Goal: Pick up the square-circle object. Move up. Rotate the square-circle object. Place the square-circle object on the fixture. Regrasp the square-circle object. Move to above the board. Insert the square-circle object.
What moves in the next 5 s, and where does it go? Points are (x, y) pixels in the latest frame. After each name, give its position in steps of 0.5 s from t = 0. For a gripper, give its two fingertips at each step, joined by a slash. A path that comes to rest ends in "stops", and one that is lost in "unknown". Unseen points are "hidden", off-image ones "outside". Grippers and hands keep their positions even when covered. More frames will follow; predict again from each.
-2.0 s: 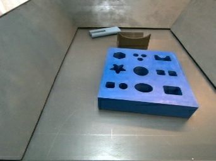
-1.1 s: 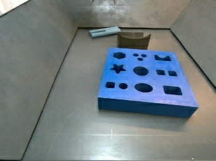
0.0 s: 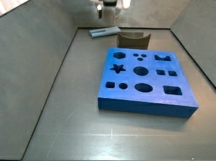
light blue square-circle peg: (105, 32) (105, 32) (105, 32) (105, 32) (103, 32) (103, 30) (103, 25) (104, 22) (105, 20) (106, 22) (106, 23)
gripper: (115, 24)/(102, 20) (107, 32)/(97, 26) (102, 38)/(93, 32) (100, 37)/(96, 35) (98, 38)/(94, 35) (98, 37)/(95, 34) (98, 29)/(94, 26) (100, 23)/(95, 21) (98, 23)/(96, 20) (96, 23)/(97, 20) (95, 23)/(98, 20)

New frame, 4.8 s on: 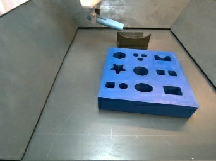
light blue square-circle peg: (106, 22) (106, 24) (103, 25) (99, 26) (96, 27) (95, 35) (95, 42) (96, 44) stops
gripper: (96, 23)/(98, 20) (94, 22)/(99, 20) (93, 22)/(100, 20) (93, 22)/(101, 21) (93, 21)/(101, 21) (92, 29)/(101, 29) (93, 40)/(101, 40) (88, 35)/(106, 35) (87, 24)/(106, 23) (87, 19)/(106, 18) (88, 21)/(105, 18)

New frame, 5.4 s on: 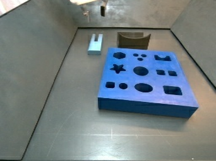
light blue square-circle peg: (96, 44) (96, 44) (96, 44) (96, 44) (96, 44) (96, 44) (96, 44) (96, 44) (96, 44) (96, 44) (95, 38)
gripper: (90, 22)/(103, 17) (92, 23)/(100, 17) (96, 23)/(97, 17) (99, 23)/(94, 17) (102, 22)/(91, 17) (105, 21)/(89, 18) (106, 20)/(87, 19) (106, 21)/(87, 21) (105, 32)/(87, 31) (105, 40)/(88, 40) (101, 38)/(93, 38)

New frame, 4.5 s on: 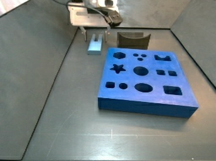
light blue square-circle peg: (96, 44) (95, 38) (95, 31) (94, 19) (92, 4) (101, 1) (111, 1) (121, 1) (128, 0) (132, 5) (136, 10)
gripper: (105, 40)/(88, 40) (101, 38)/(93, 38) (101, 29)/(93, 29) (101, 17)/(92, 17) (100, 2)/(91, 2) outside/(96, 0) outside/(105, 0) outside/(113, 1) (129, 2)/(119, 2) (137, 2)/(127, 2) (139, 13)/(129, 13)

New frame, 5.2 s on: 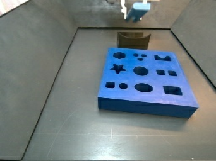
light blue square-circle peg: (137, 12) (137, 21) (136, 31) (136, 34) stops
gripper: (138, 21)/(129, 21) (137, 37)/(129, 37) (145, 32)/(125, 31) (148, 16)/(127, 16) (138, 15)/(118, 14) (126, 15)/(105, 14) (117, 26)/(97, 24) (115, 37)/(96, 30) (113, 39)/(99, 27) (112, 40)/(103, 23) (108, 39)/(107, 18)

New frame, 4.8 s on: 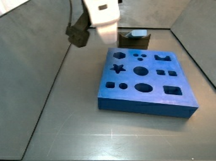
light blue square-circle peg: (136, 34) (136, 34) (136, 34) (136, 34) (136, 34) (136, 34) hidden hidden (136, 34) (132, 28) hidden
gripper: (110, 39)/(106, 19) (106, 39)/(108, 17) (105, 39)/(107, 17) (106, 39)/(107, 17) (114, 38)/(114, 16) (121, 39)/(122, 17) (126, 39)/(127, 17) (130, 39)/(131, 17) (133, 39)/(134, 17) (133, 30)/(133, 21) (123, 15)/(123, 4)

